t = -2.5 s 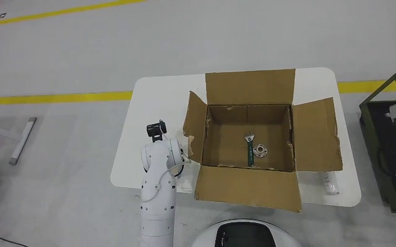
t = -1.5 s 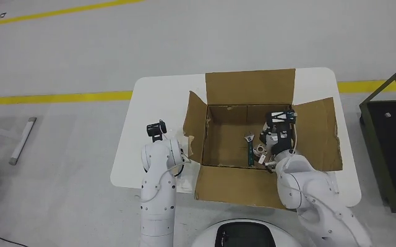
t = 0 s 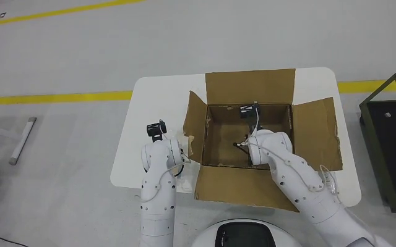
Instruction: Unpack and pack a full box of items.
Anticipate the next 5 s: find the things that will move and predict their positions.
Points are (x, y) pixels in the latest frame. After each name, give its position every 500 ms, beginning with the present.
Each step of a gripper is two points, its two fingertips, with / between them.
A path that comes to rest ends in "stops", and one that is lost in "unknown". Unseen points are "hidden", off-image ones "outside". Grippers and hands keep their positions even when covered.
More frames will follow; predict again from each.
green-handled adjustable wrench: (250, 149) hidden hidden hidden hidden hidden hidden (244, 140) (245, 136) (269, 114) (342, 104)
robot's right gripper: (254, 132)/(255, 132) (243, 140)/(256, 137) (241, 143)/(255, 140) (238, 145)/(250, 142) (239, 145)/(251, 142) (240, 147)/(250, 145) (243, 144)/(244, 143) (240, 131)/(241, 131) (243, 129)/(243, 129) (247, 116)/(247, 116) (362, 90)/(361, 90)

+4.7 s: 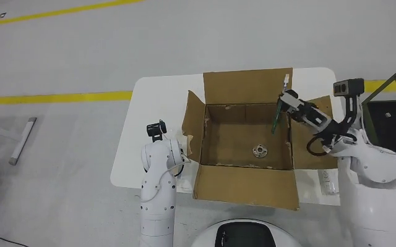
green-handled adjustable wrench: (281, 104) (358, 118) (361, 147) (350, 165) (345, 175) (343, 178) (342, 178) (342, 178) hidden hidden (342, 178)
robot's right gripper: (280, 96)/(279, 96) (380, 107)/(380, 107) (361, 141)/(361, 141) (347, 157)/(348, 157) (342, 168)/(343, 168) (331, 170)/(350, 169) (382, 114)/(383, 114) (292, 109)/(292, 109) (260, 133)/(260, 132) (259, 133)/(260, 133) (273, 130)/(273, 130)

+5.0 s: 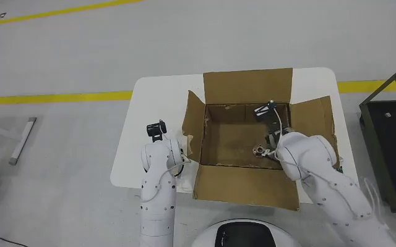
robot's right gripper: (273, 130)/(273, 130) (256, 145)/(269, 138) (251, 150)/(267, 140) (248, 152)/(262, 141) (248, 152)/(261, 142) (248, 153)/(261, 143) (250, 152)/(259, 145) (250, 152)/(261, 143) (252, 153)/(263, 144) (254, 151)/(258, 148) (244, 145)/(248, 142)

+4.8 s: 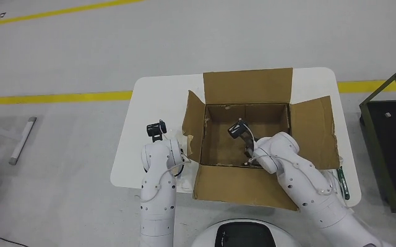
round metal flange: hidden hidden (240, 133) (241, 128) (303, 81) hidden hidden hidden hidden hidden hidden
robot's right gripper: (249, 148)/(252, 145) (234, 135)/(238, 133) (239, 130)/(242, 129) (241, 125)/(243, 123) (306, 75)/(306, 75) (367, 88)/(371, 89) (341, 125)/(347, 125) (326, 133)/(331, 132) (318, 131)/(332, 129) (364, 80)/(365, 79) (367, 70)/(367, 70)

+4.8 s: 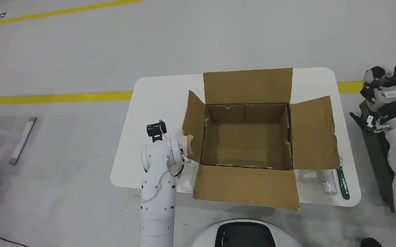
clear plastic water bottle: hidden hidden (174, 162) (174, 162) (174, 162) (174, 162) (169, 155) (165, 148) (163, 133) (185, 91) (215, 103)
robot's left gripper: (150, 159)/(184, 151) (150, 159)/(184, 151) (150, 161)/(184, 154) (150, 164)/(182, 159) (149, 164)/(182, 161) (152, 165)/(184, 166) (159, 165)/(185, 167) (163, 165)/(178, 165) (152, 138)/(169, 134) (178, 96)/(196, 94) (220, 119)/(239, 120)
robot's right gripper: (366, 70)/(367, 70) (373, 59)/(374, 58) (356, 60)/(356, 60) (346, 63)/(346, 63) (338, 70)/(339, 70) (338, 73)/(339, 73) (339, 75)/(340, 75) (338, 78)/(338, 78) (355, 71)/(356, 71) (337, 80)/(337, 79) (360, 74)/(360, 74)

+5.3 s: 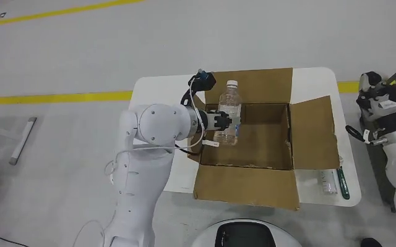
clear plastic water bottle: (229, 114) (241, 119) (239, 133) (239, 134) (234, 140) (232, 140) (243, 144) stops
robot's left gripper: (220, 119)/(239, 121) (230, 124)/(250, 126) (229, 137)/(247, 138) (229, 138)/(247, 139) (224, 144)/(241, 145) (217, 144)/(244, 144) (218, 125)/(257, 127) (187, 113)/(230, 113) (182, 114)/(224, 114) stops
robot's right gripper: (361, 74)/(362, 73) (359, 75)/(360, 74) (370, 76)/(370, 76) (363, 75)/(363, 75) (364, 78)/(364, 78) (364, 80)/(365, 79) (381, 85)/(381, 85) (374, 109)/(375, 109) (366, 118)/(367, 118) (344, 115)/(344, 115) (341, 120)/(342, 119)

